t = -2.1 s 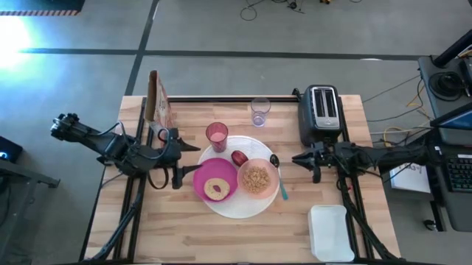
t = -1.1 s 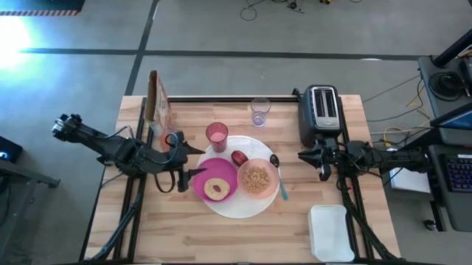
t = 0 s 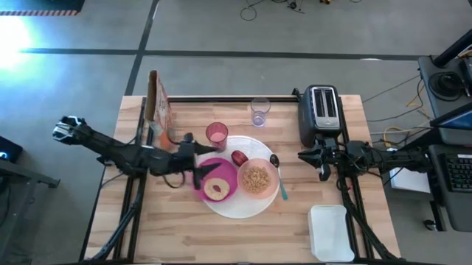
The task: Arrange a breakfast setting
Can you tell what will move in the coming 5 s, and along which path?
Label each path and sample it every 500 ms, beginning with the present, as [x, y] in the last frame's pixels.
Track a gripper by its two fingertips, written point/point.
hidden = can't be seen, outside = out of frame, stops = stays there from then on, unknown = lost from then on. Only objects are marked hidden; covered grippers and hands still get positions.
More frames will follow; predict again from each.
robot's left gripper: [219, 149]/[223, 162] [194, 149]/[194, 161] [185, 146]/[184, 158] [185, 148]/[184, 160] [183, 148]/[183, 159] [185, 149]/[185, 160] [186, 150]/[186, 162] [188, 151]/[188, 163] [189, 152]/[189, 164] stops

